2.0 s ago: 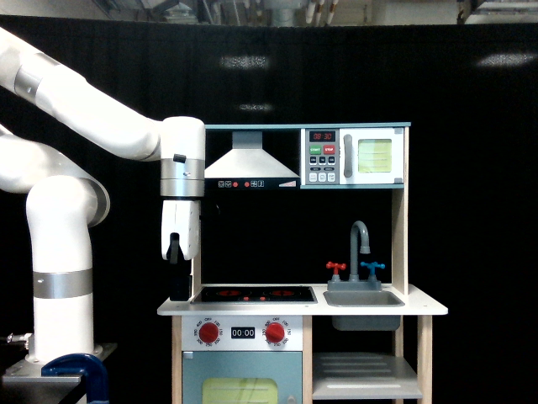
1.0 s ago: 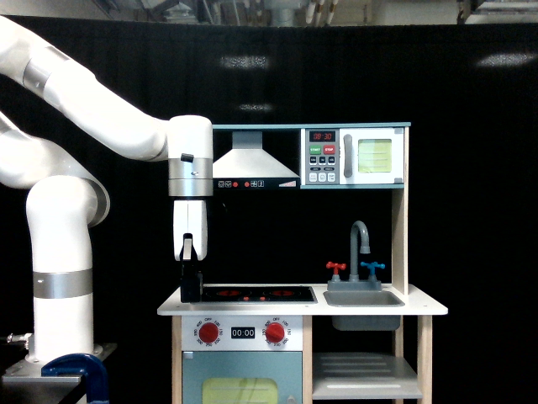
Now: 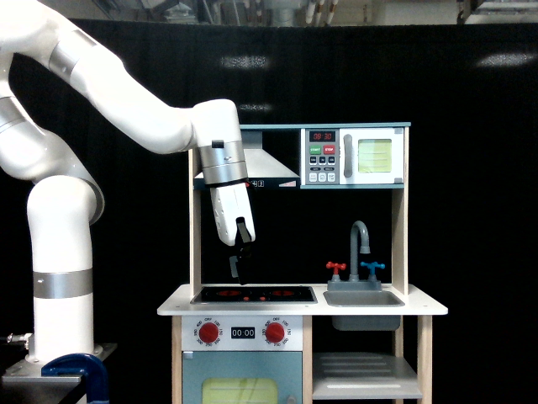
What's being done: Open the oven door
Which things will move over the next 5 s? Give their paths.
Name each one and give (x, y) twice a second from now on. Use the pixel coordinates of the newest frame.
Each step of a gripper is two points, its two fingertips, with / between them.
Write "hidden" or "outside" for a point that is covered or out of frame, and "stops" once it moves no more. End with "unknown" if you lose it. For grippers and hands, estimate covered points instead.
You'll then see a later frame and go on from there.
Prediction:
gripper: (236, 273)/(247, 282) (270, 264)/(298, 272) (304, 254)/(348, 261) (313, 242)/(360, 250) (316, 235)/(362, 243) (317, 233)/(362, 241) (321, 221)/(365, 228) (331, 193)/(373, 199) (334, 174)/(373, 181) (333, 163)/(371, 169) (332, 158)/(369, 164)

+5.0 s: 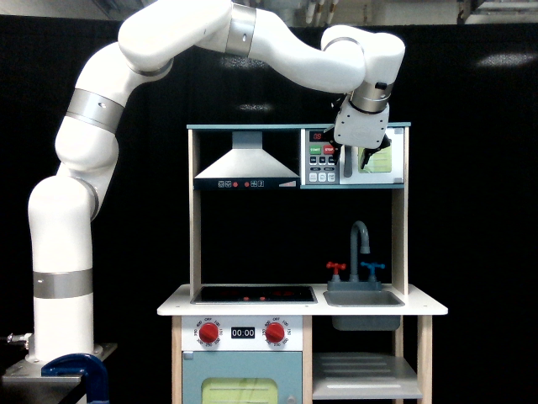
white microwave oven door with green window: (372, 156) (372, 156) (372, 156) (372, 156) (373, 156) (378, 156) (383, 155) stops
gripper: (332, 158)/(369, 164) (332, 156)/(369, 162) (344, 161)/(351, 163) (348, 163)/(348, 163) (356, 164)/(356, 164) (367, 164)/(367, 164) (378, 162)/(378, 162) (383, 161)/(383, 161) (370, 155)/(402, 160) (362, 154)/(403, 161) (341, 163)/(384, 170)

